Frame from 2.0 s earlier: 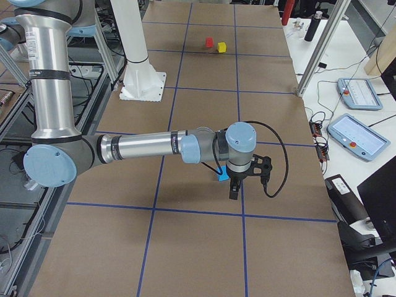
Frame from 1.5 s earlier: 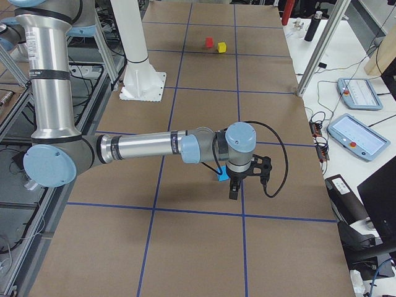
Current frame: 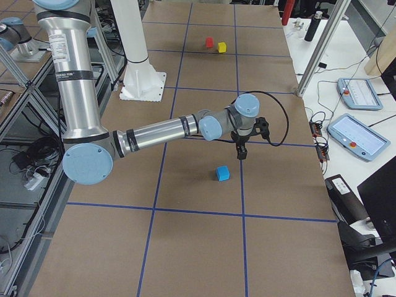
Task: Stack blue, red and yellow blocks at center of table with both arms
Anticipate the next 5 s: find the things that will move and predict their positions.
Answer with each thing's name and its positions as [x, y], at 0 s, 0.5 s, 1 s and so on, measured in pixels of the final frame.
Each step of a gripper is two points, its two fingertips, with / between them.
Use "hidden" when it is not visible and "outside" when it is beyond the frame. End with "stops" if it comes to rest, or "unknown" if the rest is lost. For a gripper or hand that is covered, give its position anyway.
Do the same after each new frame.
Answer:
blue block: [223, 173] [223, 173] [223, 173] [226, 168] [229, 163] [236, 132] [232, 100] [224, 88] [221, 87] [218, 86] [218, 86]
robot's right gripper: [235, 140]/[239, 158] [229, 155]/[233, 171] [224, 159]/[229, 174] [224, 164]/[228, 178] [228, 162]/[231, 171] [244, 126]/[247, 134] [237, 93]/[238, 100] [226, 81]/[225, 87] [222, 83]/[221, 88] [222, 83]/[221, 88] [224, 79]/[222, 88]

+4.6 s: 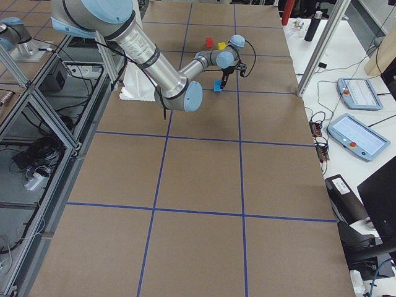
robot's left gripper: outside/[218, 1] outside/[219, 0] outside/[223, 2] [219, 11]/[219, 16] [211, 29]/[212, 35] [207, 34]/[208, 41] [206, 36]/[207, 43] [206, 37]/[207, 44] [207, 39]/[207, 44] [204, 31]/[205, 35] [208, 32]/[209, 36]
robot's right gripper: [222, 83]/[221, 88] [224, 78]/[222, 87] [233, 70]/[230, 81] [240, 84]/[240, 96] [242, 106]/[245, 118] [241, 110]/[245, 122] stops

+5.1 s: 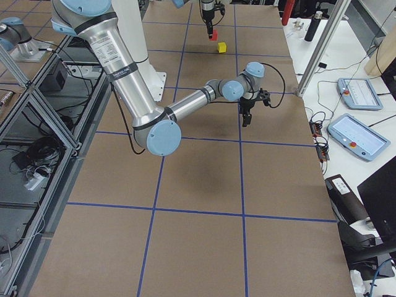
red block: [213, 35] [214, 49] [215, 63] [216, 73] [217, 76] [218, 78] [220, 79] stops
robot's left gripper: [209, 34]/[210, 38] [210, 51]/[212, 56] [211, 65]/[212, 70] [213, 73]/[213, 77] [215, 76]/[214, 80] [216, 76]/[215, 81] [217, 78]/[216, 83] [219, 78]/[218, 83] [220, 75]/[219, 82] [222, 61]/[221, 68] [219, 36]/[217, 42]
robot's right gripper: [241, 114]/[244, 126] [240, 116]/[243, 128] [248, 119]/[252, 132] [257, 127]/[261, 141] [262, 136]/[267, 151] [261, 139]/[267, 155] stops

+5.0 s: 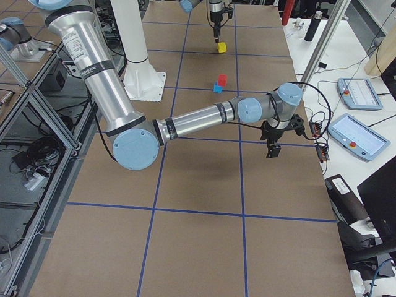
yellow block: [222, 48] [222, 48] [222, 48] [222, 48] [222, 48] [222, 47] [222, 43] [223, 39] [224, 53] [225, 65] [226, 70]
robot's left gripper: [219, 36]/[217, 42] [217, 31]/[217, 38] [219, 36]/[221, 42] [222, 40]/[224, 47] [222, 42]/[224, 49] [222, 44]/[222, 50] [221, 41]/[221, 45] [222, 36]/[222, 40] [225, 51]/[225, 56] [225, 65]/[225, 70] [226, 68]/[225, 74]

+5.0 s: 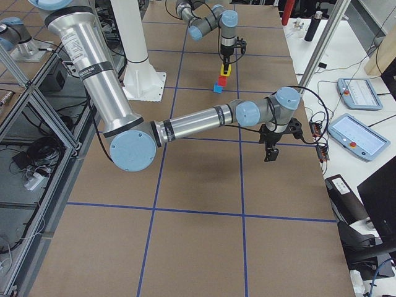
robot's left gripper: [225, 68]/[225, 74] [224, 70]/[224, 75] [223, 71]/[222, 76] [222, 71]/[221, 77] [222, 68]/[221, 77] [223, 44]/[221, 51] [225, 10]/[222, 17] outside outside stops
robot's right gripper: [261, 144]/[266, 160] [261, 144]/[266, 160] [261, 144]/[266, 160] [261, 144]/[266, 160] [261, 143]/[267, 160] [260, 142]/[266, 159] [259, 146]/[264, 163] [266, 151]/[270, 169] [250, 161]/[250, 182] [238, 168]/[237, 189] [229, 176]/[227, 197]

